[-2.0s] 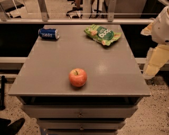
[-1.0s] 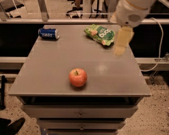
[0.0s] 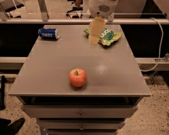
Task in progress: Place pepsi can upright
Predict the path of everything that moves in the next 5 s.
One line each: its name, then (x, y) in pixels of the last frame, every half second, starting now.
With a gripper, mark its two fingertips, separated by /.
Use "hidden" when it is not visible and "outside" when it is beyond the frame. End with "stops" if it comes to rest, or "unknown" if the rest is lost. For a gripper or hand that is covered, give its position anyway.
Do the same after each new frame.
robot gripper with yellow fingers: (92, 47)/(88, 13) (86, 45)/(82, 12) (71, 43)/(67, 13) (56, 42)/(54, 15) (43, 41)/(44, 17) (41, 41)/(42, 20) (41, 43)/(43, 22) (39, 45)/(41, 25) (37, 46)/(41, 25) (37, 47)/(41, 26) (38, 47)/(42, 27)

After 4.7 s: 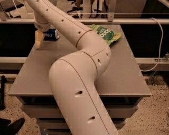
blue pepsi can: (49, 34) (49, 34) (48, 35) (48, 34) (52, 29) (62, 26) (72, 26) (78, 29) (80, 32) (84, 37) (86, 41)
robot gripper with yellow fingers: (38, 47)/(42, 26) (38, 47)/(42, 27) (39, 45)/(42, 29) (41, 40)/(44, 29) (44, 35)/(47, 24) (54, 31)/(56, 21) (63, 30)/(65, 20) (69, 33)/(70, 23) (71, 35)/(71, 26) (75, 38)/(76, 30) (78, 41)/(80, 33)

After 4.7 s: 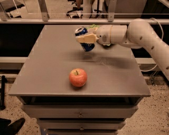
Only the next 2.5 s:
blue pepsi can: (85, 39) (86, 42) (88, 45) (90, 48) (92, 47) (93, 46)
robot gripper with yellow fingers: (76, 39)/(78, 31) (79, 42)/(80, 34) (81, 45)/(83, 37) (84, 47)/(86, 40) (86, 48)/(88, 41) (87, 48)/(90, 41)

